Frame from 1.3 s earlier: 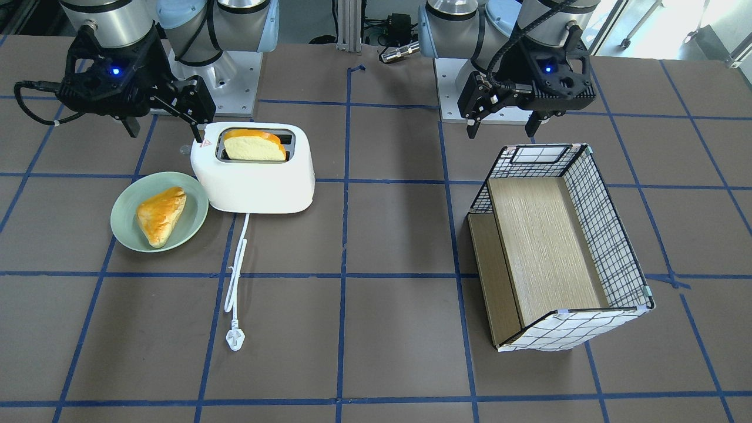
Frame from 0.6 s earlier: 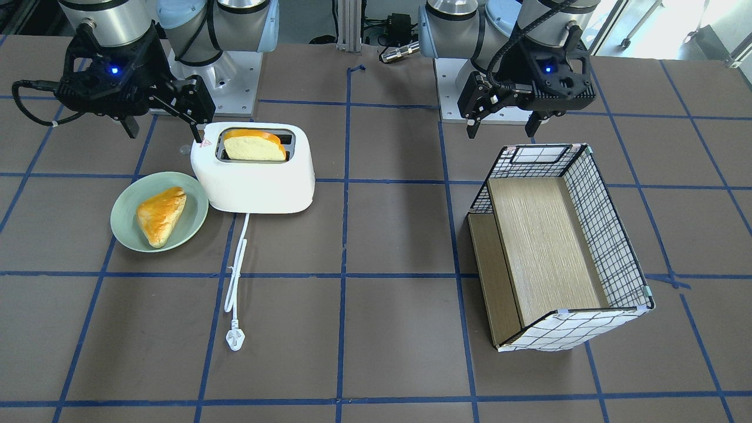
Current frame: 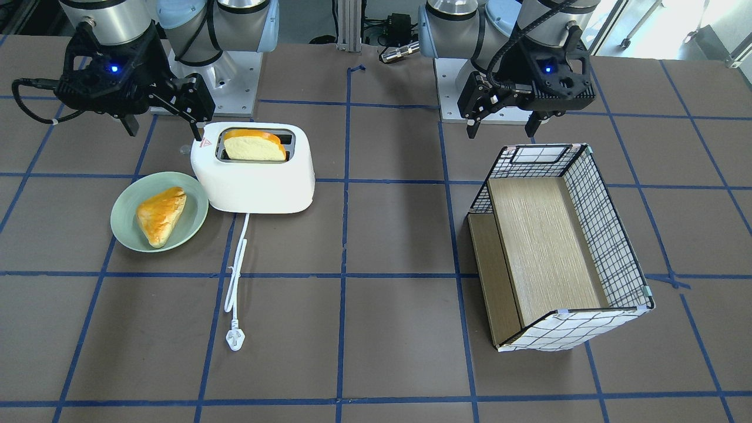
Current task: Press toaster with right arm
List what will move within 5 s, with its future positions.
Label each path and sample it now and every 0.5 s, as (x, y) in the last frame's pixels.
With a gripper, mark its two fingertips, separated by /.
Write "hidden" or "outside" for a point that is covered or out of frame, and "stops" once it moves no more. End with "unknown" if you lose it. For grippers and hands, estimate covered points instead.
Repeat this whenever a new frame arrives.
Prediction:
robot's right gripper: (199, 137)/(139, 132) (200, 134)/(141, 130) (192, 137)/(153, 134) (162, 134)/(162, 134) (147, 142)/(147, 142) (168, 154)/(168, 154) (176, 151)/(176, 151) (182, 139)/(182, 139) (181, 134)/(181, 134) (184, 134)/(184, 134) (187, 138)/(187, 138)

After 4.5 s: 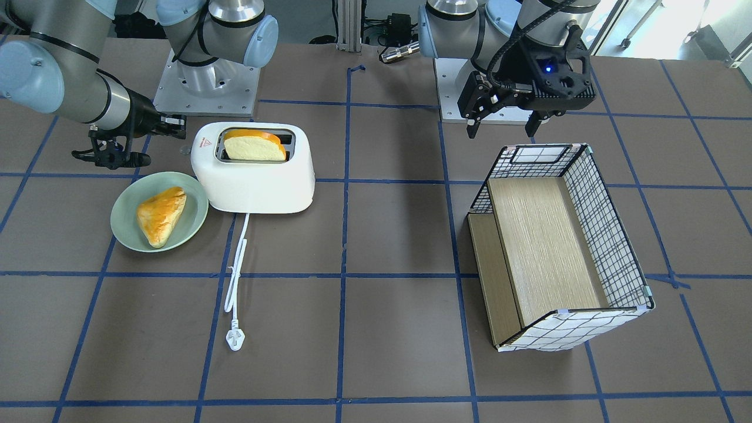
robot's right gripper: (184, 134)/(184, 134) (187, 138)/(187, 138) (188, 141)/(188, 141) (188, 145)/(188, 145) (189, 149)/(189, 149) (190, 153)/(190, 153) (190, 154)/(190, 154) (184, 153)/(183, 153) (168, 142)/(148, 141) (126, 137)/(74, 133) (106, 143)/(50, 133)

